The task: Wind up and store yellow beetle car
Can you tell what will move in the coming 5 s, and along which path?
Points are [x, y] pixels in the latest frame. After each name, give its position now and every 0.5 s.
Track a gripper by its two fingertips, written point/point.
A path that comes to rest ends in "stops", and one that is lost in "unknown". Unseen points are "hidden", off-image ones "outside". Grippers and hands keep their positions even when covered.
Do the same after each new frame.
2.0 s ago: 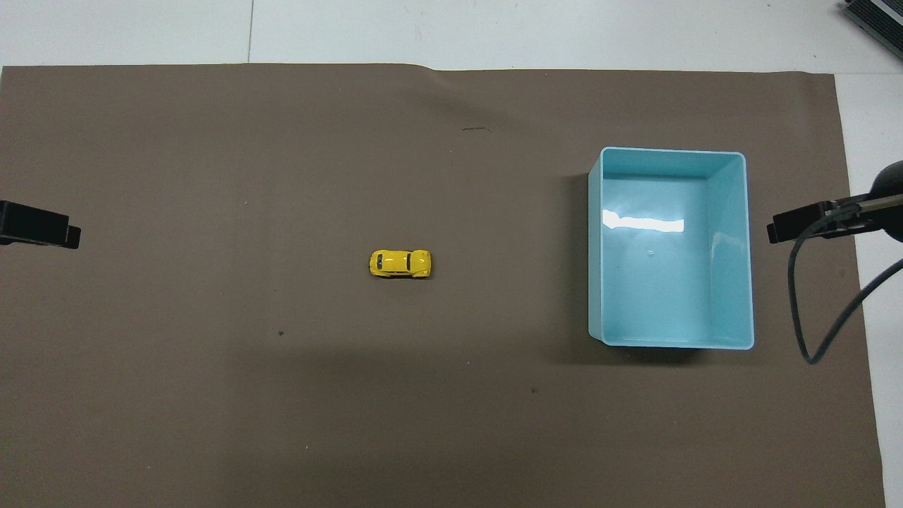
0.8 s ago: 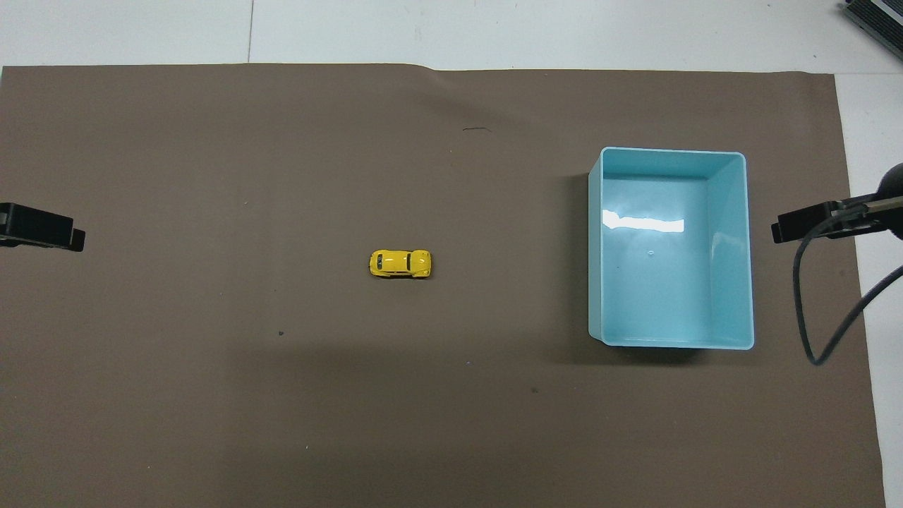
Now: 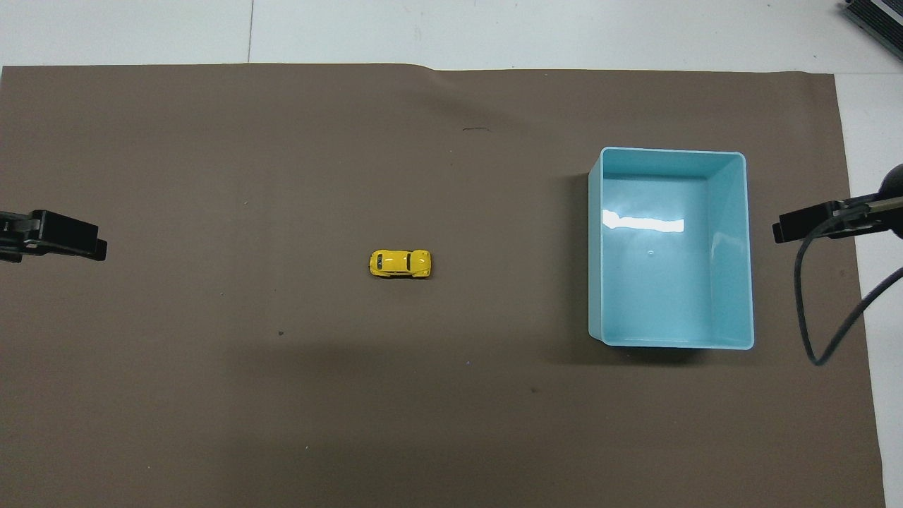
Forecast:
robot's left gripper: [112, 256]/[33, 261] [122, 254]/[44, 277] [168, 240]/[105, 287] [215, 230]/[182, 292] [293, 227]/[284, 290] [376, 243]/[378, 298] [389, 245]/[392, 296] [400, 237]/[404, 286] [397, 238]/[401, 285] [396, 250]/[398, 272] [385, 249]/[388, 270]

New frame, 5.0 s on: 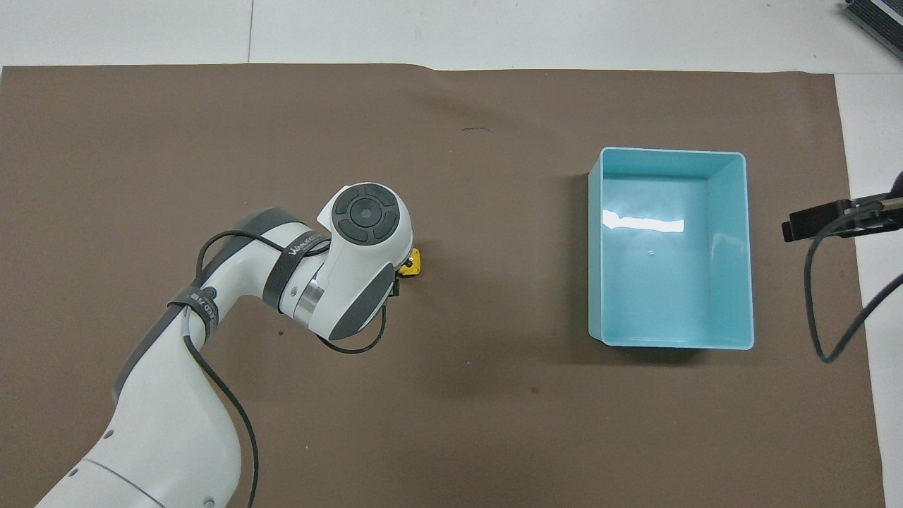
yellow toy beetle car: [389, 262] [367, 259] [340, 255] [320, 253] [401, 252] [499, 249] [557, 247] stops
robot's left gripper: [386, 249]/[389, 270] [366, 246]/[369, 268] [333, 241]/[335, 262] [316, 238]/[317, 261] [305, 222]/[303, 271] [305, 219]/[295, 269] [306, 216]/[294, 267] [276, 189]/[254, 242] [231, 176]/[194, 227] [189, 192]/[131, 228] [162, 221]/[92, 230]
robot's right gripper: [867, 224]/[791, 231] [869, 224]/[793, 231] [870, 224]/[793, 231] [872, 224]/[796, 231] [874, 224]/[797, 231] [874, 224]/[797, 231] [873, 224]/[796, 231] [873, 224]/[796, 231] [871, 224]/[795, 231] [829, 208]/[763, 244] [768, 188]/[723, 251]

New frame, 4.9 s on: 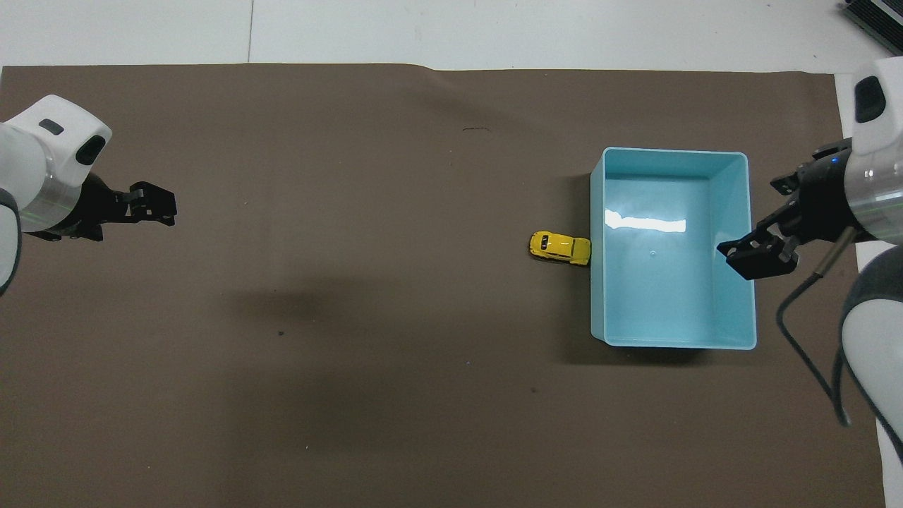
robot's left gripper: [165, 215]/[97, 230] [155, 231]/[82, 230] [125, 243]/[45, 245] [89, 233]/outside [78, 239]/outside [67, 254]/outside [56, 257]/outside stops
robot's right gripper: [777, 189]/[728, 248] [712, 194]/[681, 260] [618, 188]/[610, 252] [601, 178]/[604, 240] [584, 174]/[590, 231] [569, 178]/[577, 232] [559, 186]/[567, 236] [557, 199]/[565, 248] [557, 211]/[564, 258] [556, 219]/[563, 266] [558, 225]/[561, 272]

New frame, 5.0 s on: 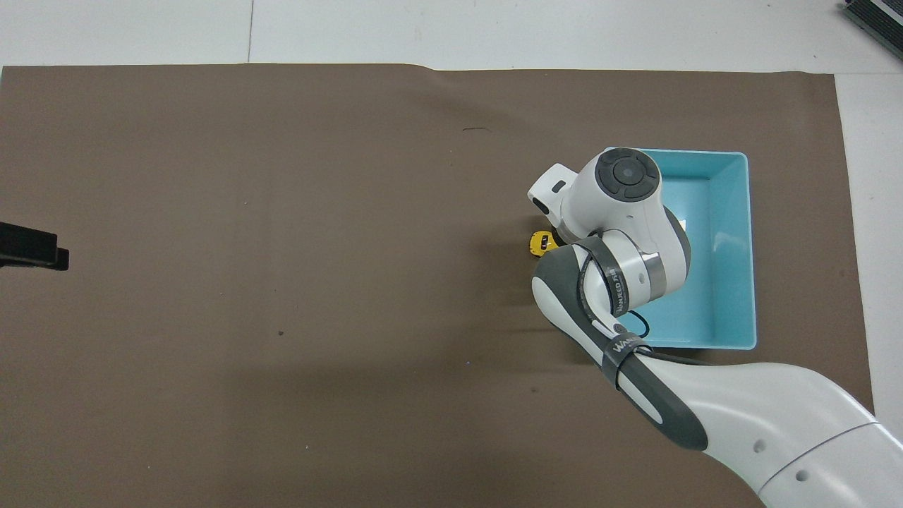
yellow toy beetle car: [560, 248] [558, 251] [553, 251] [542, 243] [544, 235] [574, 228] [625, 219] [663, 232] [671, 247] [665, 258] [663, 262]
robot's right gripper: [558, 225]/[561, 272] [557, 236]/[558, 262] [550, 238]/[551, 261] [539, 228]/[538, 251] [541, 221]/[540, 246] [570, 216]/[569, 243] [625, 202]/[625, 229] [664, 218]/[665, 245] [670, 234]/[670, 260] [663, 245]/[663, 270] [660, 248]/[660, 272]

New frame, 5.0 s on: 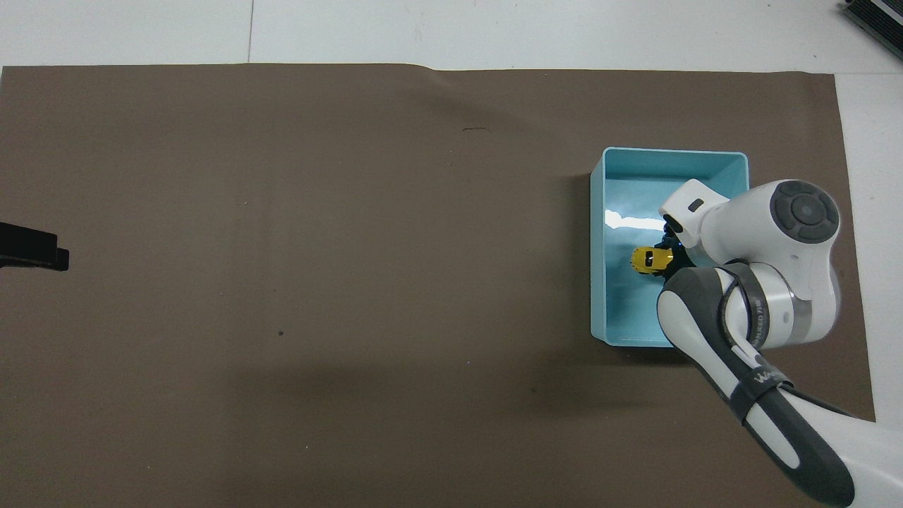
robot's right gripper: [660, 248]/[660, 272] [656, 250]/[656, 274] [654, 245]/[654, 278] [657, 234]/[658, 283] [668, 214]/[668, 265] [680, 192]/[679, 246] [702, 175]/[699, 233] [732, 166]/[721, 228] [770, 174]/[744, 238] [776, 181]/[720, 226] [781, 200]/[712, 220]

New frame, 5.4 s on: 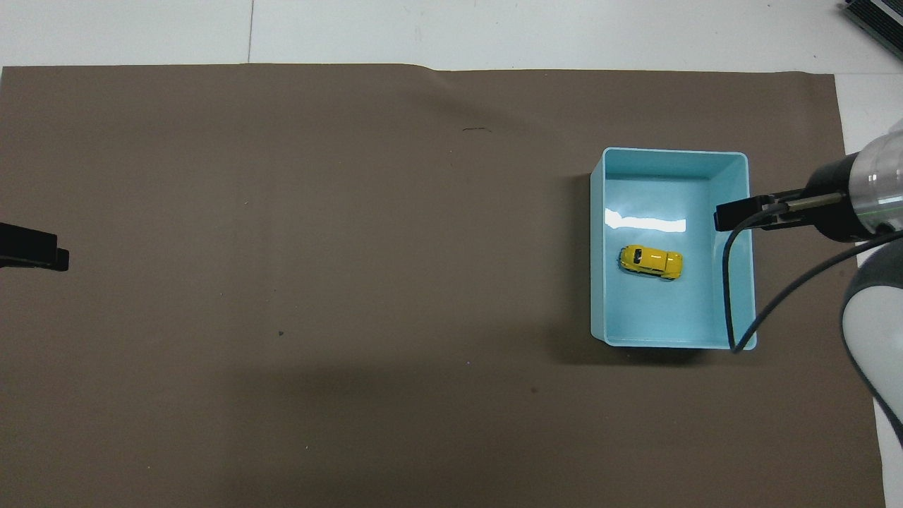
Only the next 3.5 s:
robot's right gripper: [795, 213]/[721, 221] [808, 214]/[732, 221] [787, 213]/[712, 223] [795, 217]/[720, 226] [834, 212]/[755, 218] [841, 212]/[762, 216] [839, 211]/[760, 216] [830, 211]/[751, 217]

